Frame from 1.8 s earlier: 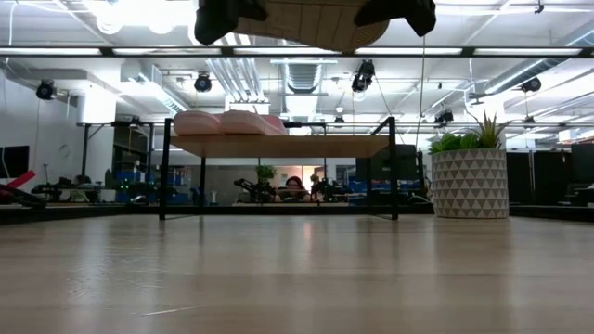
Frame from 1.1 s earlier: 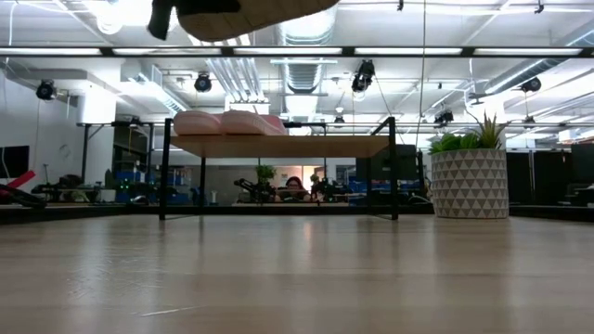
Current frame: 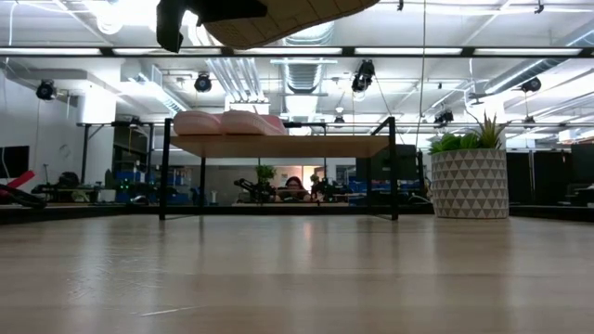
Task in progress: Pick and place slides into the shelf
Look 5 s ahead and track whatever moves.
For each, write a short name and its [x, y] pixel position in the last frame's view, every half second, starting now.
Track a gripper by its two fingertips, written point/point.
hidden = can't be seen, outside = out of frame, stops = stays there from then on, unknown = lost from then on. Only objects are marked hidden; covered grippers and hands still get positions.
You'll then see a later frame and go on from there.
beige slide sandal: [289, 11] [286, 8] [288, 12] [316, 33] [332, 58] [349, 83] [348, 104] [351, 115] stops
robot's left gripper: [266, 0]/[265, 5] outside outside/[264, 4] outside/[221, 1] [191, 1]/outside [180, 22]/[185, 19] [177, 12]/[183, 7] [178, 14]/[184, 9] [176, 18]/[183, 14] stops
robot's right gripper: outside outside outside outside [348, 23]/[348, 23] [359, 63]/[359, 63] [350, 85]/[350, 85] [355, 97]/[355, 97] [356, 104]/[356, 104] [357, 102]/[357, 102] [355, 102]/[356, 94]

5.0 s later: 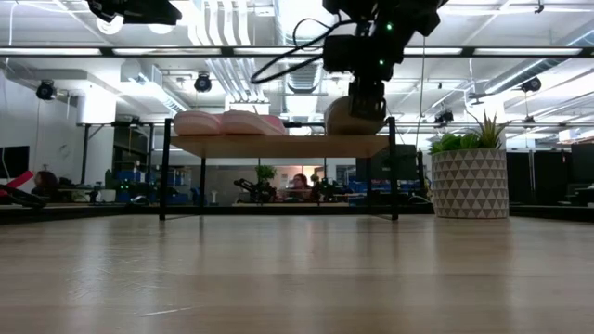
robot's right gripper: [355, 102]/[356, 94] [362, 101]/[364, 87] [352, 102]/[354, 90] [353, 110]/[353, 99] [355, 110]/[355, 106] [356, 85]/[356, 85] [357, 82]/[357, 82] [357, 95]/[357, 92] [359, 104]/[361, 91] [359, 102]/[360, 90] [352, 47]/[357, 41]

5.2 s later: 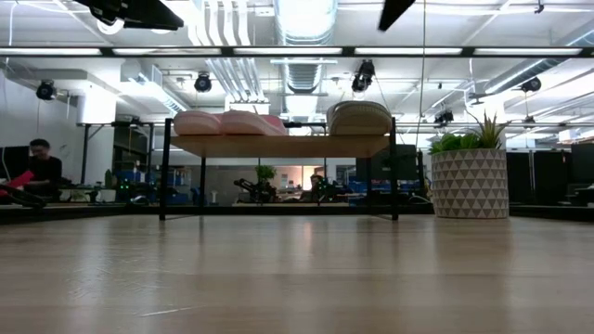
robot's left gripper: [177, 25]/[183, 22] [183, 31]/[189, 30] [196, 49]/[200, 39] [207, 67]/[212, 59] [210, 59]/[216, 49] [211, 60]/[216, 50] [211, 62]/[215, 51] [224, 40]/[220, 28] outside outside outside
robot's right gripper: [379, 33]/[383, 28] outside outside outside outside outside outside outside outside outside outside

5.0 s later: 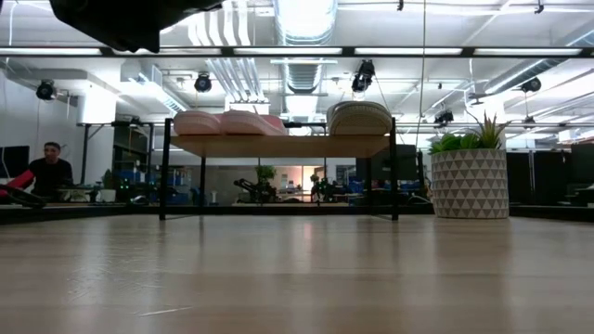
beige slide sandal: hidden hidden hidden hidden hidden hidden [376, 24] [368, 16] [341, 9] hidden hidden
robot's left gripper: outside outside outside outside outside [293, 11]/[294, 11] [292, 6]/[292, 6] outside outside outside outside

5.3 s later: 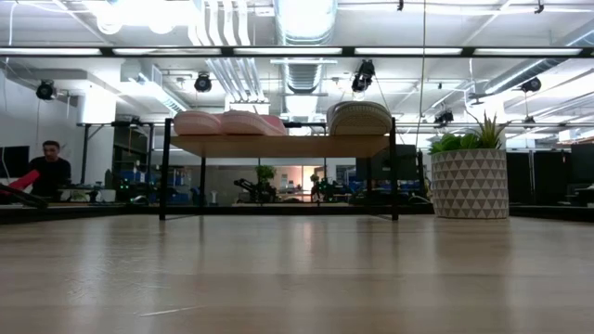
beige slide sandal: hidden [444, 17] hidden hidden hidden [438, 10] [392, 16] [392, 17] [392, 18] [390, 18] [379, 13]
robot's right gripper: outside outside outside outside outside outside [473, 6]/[469, 4] [471, 13]/[468, 10] [472, 10]/[469, 8] [473, 10]/[470, 8] outside

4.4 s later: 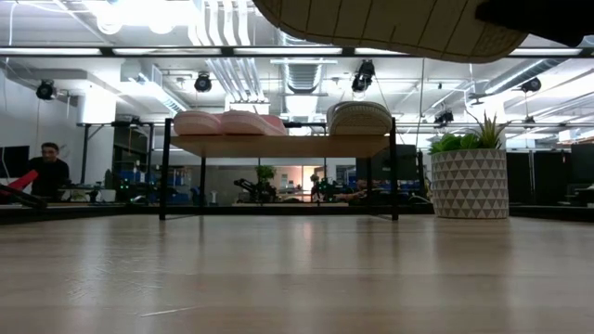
beige slide sandal: [392, 19] [381, 14] [310, 20] [277, 38] [283, 65] [291, 89] [293, 109] [296, 118] stops
robot's left gripper: outside outside outside [250, 33]/[250, 34] [269, 59]/[270, 60] [284, 91]/[284, 92] [285, 107]/[285, 108] [291, 113]/[292, 120] [296, 113]/[305, 136] [299, 110]/[307, 141] [300, 98]/[308, 128]
robot's right gripper: [472, 10]/[469, 9] outside outside outside outside outside outside stops

